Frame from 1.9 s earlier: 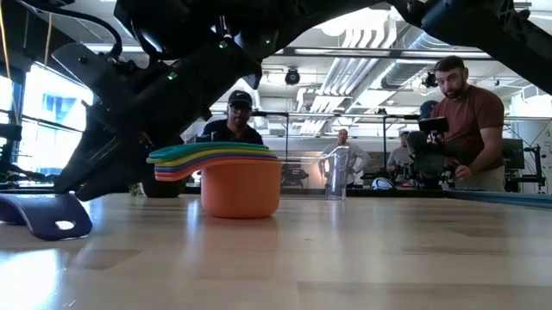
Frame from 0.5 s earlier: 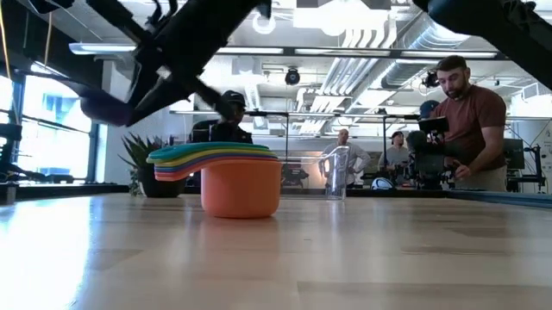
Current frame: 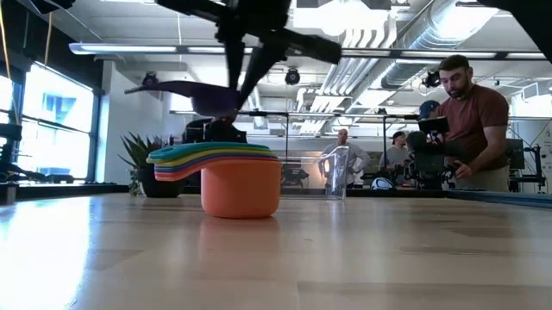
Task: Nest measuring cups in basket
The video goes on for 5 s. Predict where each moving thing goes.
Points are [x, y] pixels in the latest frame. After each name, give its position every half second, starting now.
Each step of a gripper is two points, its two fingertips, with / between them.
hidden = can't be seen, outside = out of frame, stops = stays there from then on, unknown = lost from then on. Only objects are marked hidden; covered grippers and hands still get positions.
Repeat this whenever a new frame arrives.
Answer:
purple measuring cup: [205, 97] [229, 115] [229, 124] [227, 123] [224, 135] [226, 153] [226, 153] [226, 153] [227, 153] [235, 153] [258, 153]
green measuring cup: [227, 160] [227, 160] [227, 160] [227, 160] [227, 160] [227, 160] [227, 160] [227, 160] [228, 160] [236, 160] [258, 159]
yellow measuring cup: [229, 167] [229, 167] [229, 167] [229, 167] [229, 167] [229, 167] [229, 167] [229, 167] [229, 167] [237, 167] [259, 167]
blue measuring cup: [230, 174] [230, 174] [230, 174] [230, 174] [230, 174] [230, 174] [230, 174] [230, 174] [231, 174] [238, 174] [259, 174]
red measuring cup: [232, 180] [232, 180] [232, 180] [232, 180] [232, 180] [232, 180] [232, 180] [232, 180] [232, 180] [240, 180] [260, 181]
orange measuring cup: [235, 187] [235, 187] [235, 187] [235, 187] [235, 187] [235, 187] [235, 187] [235, 187] [235, 187] [242, 187] [261, 188]
robot's left gripper: [67, 4]/outside [67, 4]/outside [67, 4]/outside [67, 4]/outside [67, 4]/outside [67, 4]/outside [75, 7]/outside [92, 17]/[93, 11] [97, 22]/[99, 16] stops
robot's right gripper: [234, 109]/[234, 109] [262, 123]/[262, 123] [263, 134]/[263, 135] [262, 136]/[264, 136] [251, 136]/[260, 137] [256, 130]/[271, 132] [156, 88]/[170, 98] [147, 86]/[157, 95] [167, 138]/[177, 143] [198, 163]/[207, 166] [223, 166]/[230, 169]

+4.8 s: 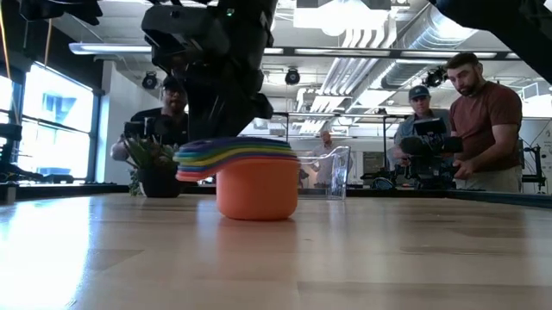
purple measuring cup: [247, 152] [274, 153] [301, 153] [317, 153] [317, 153] [317, 153] [317, 153] [317, 153] [317, 153] [316, 153] [305, 146]
green measuring cup: [248, 159] [274, 160] [301, 160] [317, 160] [317, 160] [317, 160] [317, 160] [317, 160] [316, 160] [314, 160] [303, 152]
yellow measuring cup: [248, 167] [274, 167] [299, 168] [315, 168] [315, 168] [315, 168] [315, 168] [315, 168] [314, 168] [312, 167] [301, 159]
blue measuring cup: [249, 174] [274, 174] [298, 175] [313, 175] [313, 175] [313, 175] [313, 175] [313, 175] [312, 175] [311, 174] [299, 166]
red measuring cup: [251, 181] [274, 181] [297, 181] [311, 182] [311, 182] [311, 182] [311, 182] [311, 182] [311, 182] [309, 181] [298, 173]
orange measuring cup: [253, 188] [274, 188] [295, 189] [308, 189] [308, 189] [308, 189] [308, 189] [308, 189] [307, 189] [306, 189] [295, 180]
robot's left gripper: [98, 23]/[100, 17] [98, 23]/[100, 17] [98, 23]/[100, 17] [94, 22]/[94, 16] stops
robot's right gripper: [200, 163]/[209, 166] [279, 170]/[281, 172] [273, 111]/[279, 117] [268, 21]/[279, 30] [286, 21]/[319, 38] [317, 65]/[371, 78] [323, 133]/[378, 140] [320, 176]/[375, 179] [330, 180]/[367, 183] [334, 180]/[360, 182] [329, 180]/[354, 181]

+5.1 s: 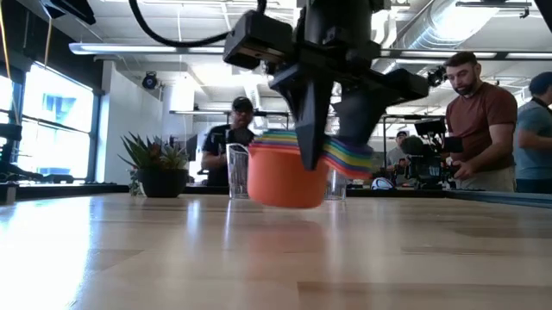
purple measuring cup: [302, 144] [275, 115] [273, 100] [272, 90] [272, 111] [279, 145] [284, 162] [287, 169] stops
green measuring cup: [300, 150] [274, 121] [272, 104] [271, 93] [271, 114] [278, 148] [283, 165] [286, 171] stops
yellow measuring cup: [298, 157] [273, 126] [271, 108] [270, 95] [270, 116] [277, 150] [283, 167] [285, 174] stops
blue measuring cup: [297, 164] [272, 132] [270, 112] [270, 98] [269, 119] [276, 153] [282, 170] [285, 176] stops
red measuring cup: [295, 171] [271, 137] [269, 116] [269, 101] [269, 122] [275, 156] [281, 173] [284, 179] stops
orange measuring cup: [292, 177] [269, 143] [268, 120] [268, 104] [267, 124] [273, 159] [280, 176] [283, 182] stops
robot's left gripper: [94, 22]/[92, 17] [96, 22]/[94, 17] [102, 23]/[101, 18] [112, 22]/[111, 19] [118, 21]/[118, 17] [117, 21]/[118, 17] [117, 21]/[118, 17] [117, 21]/[118, 17] [117, 21]/[118, 17] [117, 21]/[118, 17] [109, 24]/[110, 19]
robot's right gripper: [318, 173]/[344, 175] [286, 139]/[308, 142] [272, 111]/[285, 114] [283, 104]/[291, 105] [288, 123]/[291, 123] [301, 159]/[301, 159] [309, 175]/[309, 174] [312, 178]/[312, 178] [307, 178]/[308, 177] [310, 159]/[311, 158] [303, 99]/[311, 106]

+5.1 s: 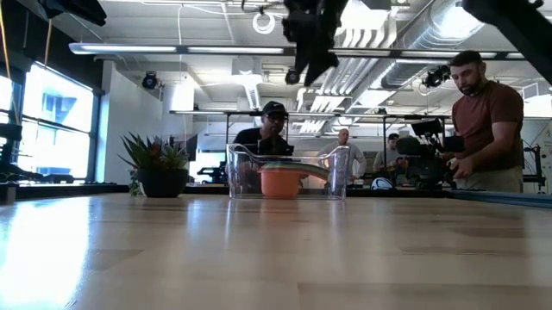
robot's left gripper: [106, 24]/[107, 19] [99, 41]/[98, 36] [104, 29]/[98, 21] [98, 48]/[89, 40] [124, 84]/[119, 77] [140, 102]/[137, 96] [146, 107]/[144, 102] stops
robot's right gripper: [298, 80]/[307, 90] [290, 11]/[301, 27] outside/[326, 5] outside outside/[438, 13] [446, 15]/[431, 43] [435, 58]/[422, 82] [431, 70]/[421, 89] stops

